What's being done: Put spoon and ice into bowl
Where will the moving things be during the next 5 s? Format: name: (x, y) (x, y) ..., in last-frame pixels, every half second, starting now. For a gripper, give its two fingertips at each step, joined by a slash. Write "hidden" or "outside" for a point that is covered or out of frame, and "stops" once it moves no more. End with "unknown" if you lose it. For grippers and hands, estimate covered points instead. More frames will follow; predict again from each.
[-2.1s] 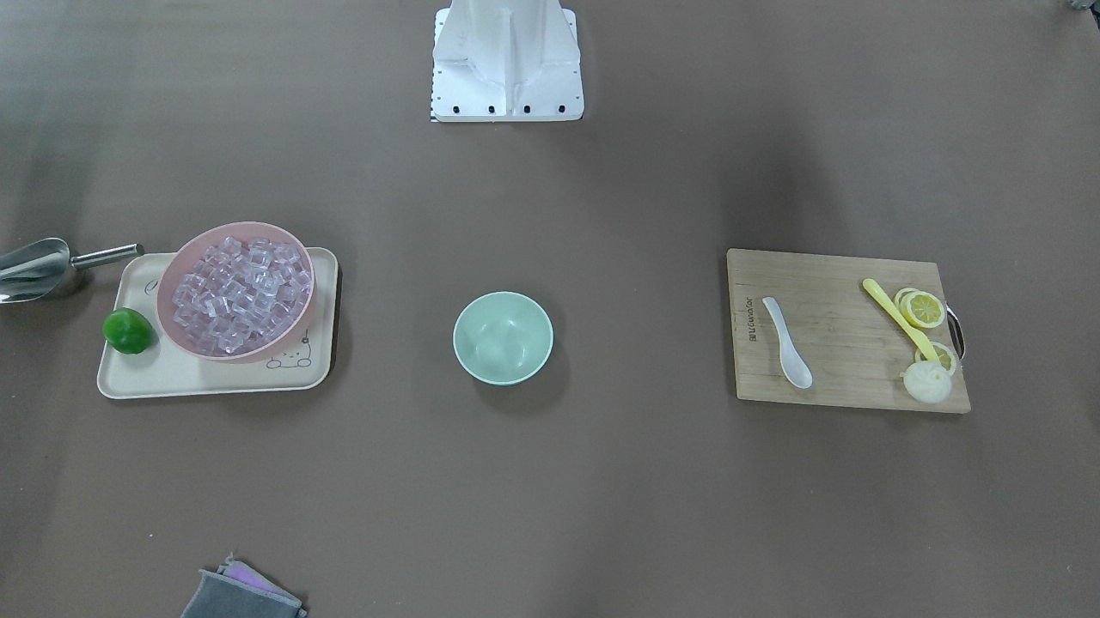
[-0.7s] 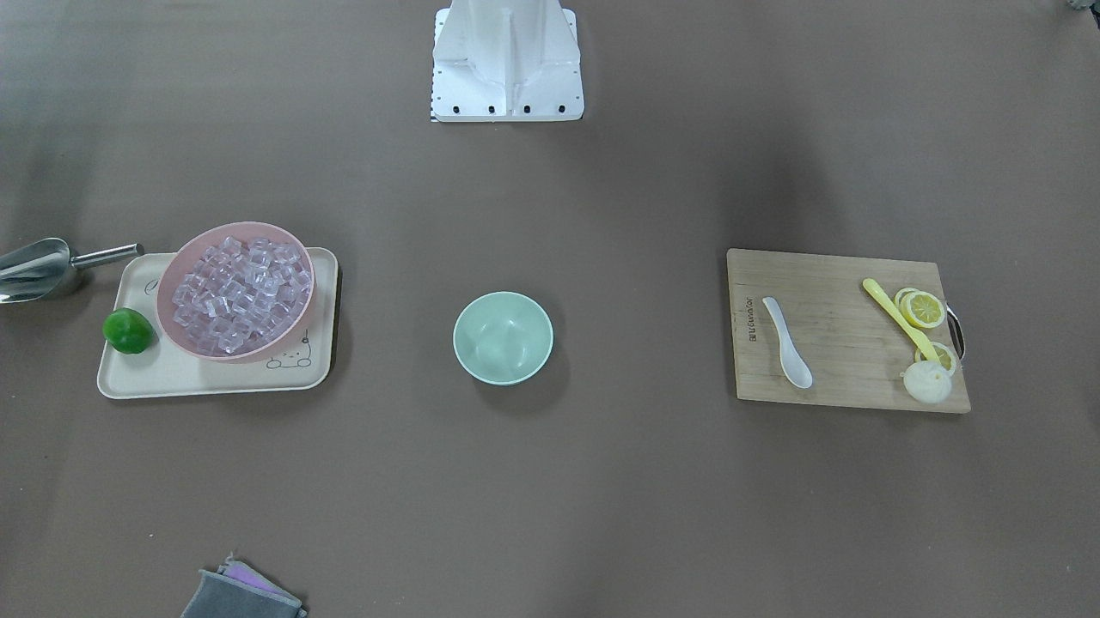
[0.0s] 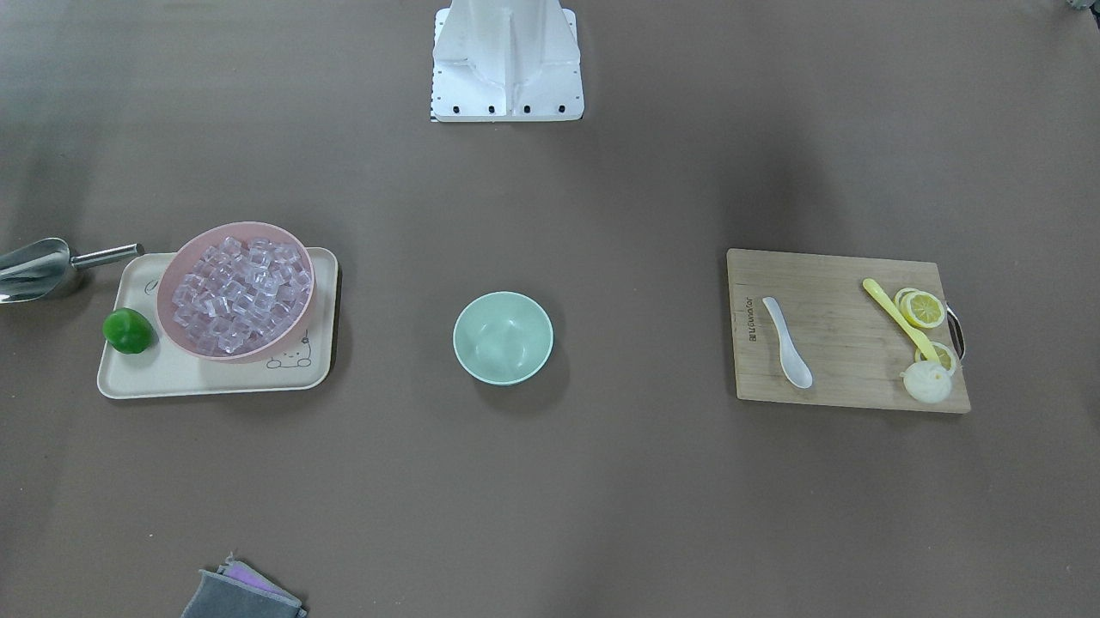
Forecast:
robot's left gripper: outside outside outside outside outside outside/(1082, 249) (995, 302)/(927, 291) (880, 324)/(817, 327) (818, 340)/(759, 347) (801, 346)/(755, 351) (800, 345)/(760, 349)

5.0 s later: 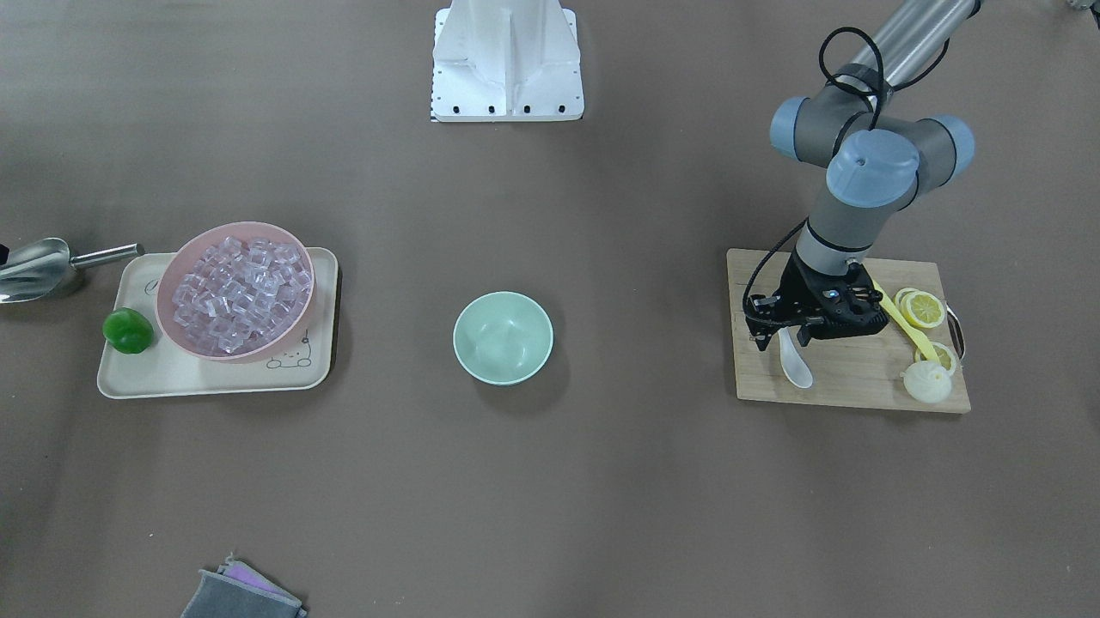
white ceramic spoon: (789, 347) (786, 349) (783, 346) (780, 333) (777, 320) stops
robot's left gripper: (800, 345)/(760, 350) (788, 346)/(770, 348) (779, 324)/(766, 326) (778, 307)/(764, 308) stops
robot's right gripper: outside (1, 262)/outside (10, 264)/outside (114, 276)/(40, 296) (213, 270)/(140, 289) (258, 275)/(192, 283) (278, 277)/(227, 279) (285, 278)/(243, 280) (288, 284)/(247, 288) (285, 286)/(244, 299) (291, 294)/(253, 309)

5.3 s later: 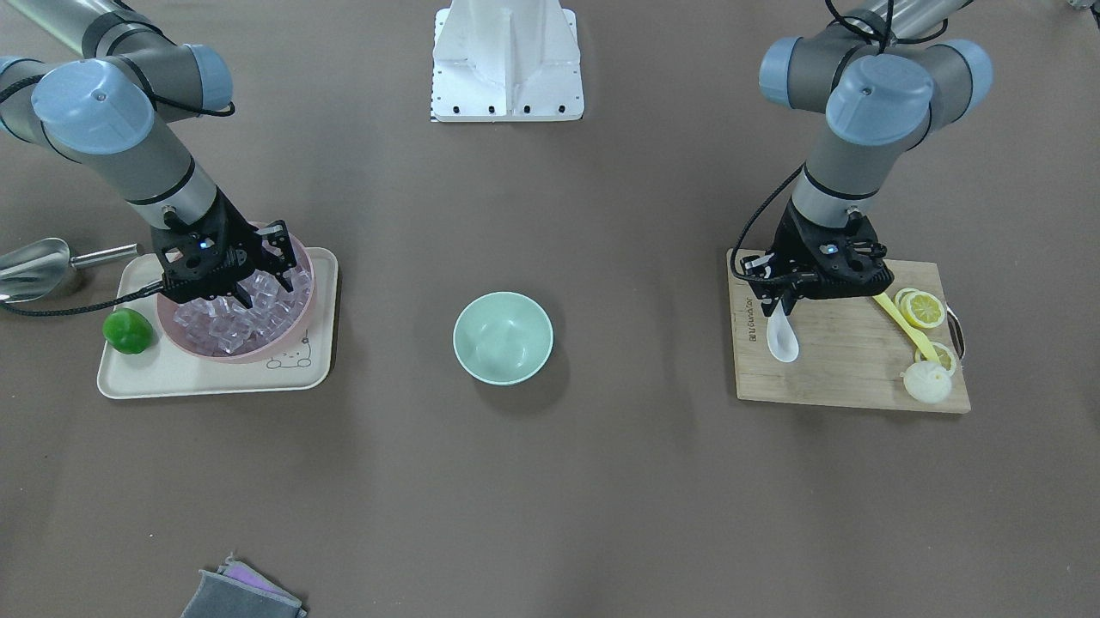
white ceramic spoon: (779, 323) (777, 323) (775, 323) (773, 323) (756, 324) (735, 326) (632, 328) (550, 329) (506, 326) stops
clear ice cube: (261, 302) (261, 302) (261, 302) (261, 302) (241, 297) (220, 292) (240, 289) (263, 287) (291, 288) (352, 292) (427, 296)
robot's left gripper: (782, 314)/(767, 315) (781, 314)/(767, 315) (778, 314)/(764, 315) (776, 315)/(762, 316) (776, 315)/(761, 316) (741, 316)/(726, 317) (634, 312)/(619, 312) (548, 323)/(534, 323) (516, 310)/(499, 309) (614, 353)/(548, 347) (819, 376)/(748, 358)
robot's right gripper: (286, 295)/(248, 310) (279, 302)/(241, 315) (279, 306)/(244, 317) (272, 308)/(250, 314) (273, 304)/(252, 310) (232, 297)/(209, 305) (240, 289)/(216, 298) (273, 292)/(249, 301) (302, 293)/(278, 301) (361, 296)/(337, 304) (473, 308)/(451, 313)

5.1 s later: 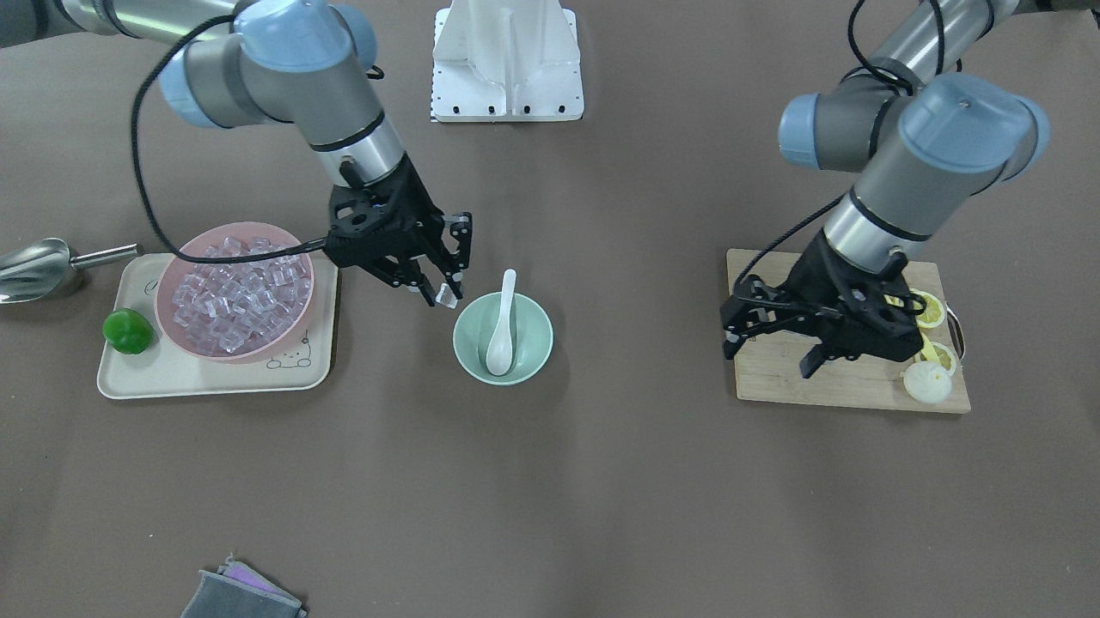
clear ice cube: (445, 297) (489, 312) (500, 350) stops
robot's left gripper: (839, 375)/(767, 357) (852, 375)/(781, 357) (851, 377)/(781, 358) (887, 371)/(819, 351) (1002, 360)/(931, 343) outside/(1074, 302) outside outside outside stops
robot's right gripper: (490, 310)/(467, 315) (503, 326)/(481, 330) (519, 309)/(459, 320) (377, 284)/(302, 294) (106, 263)/(15, 279) outside outside outside outside outside outside

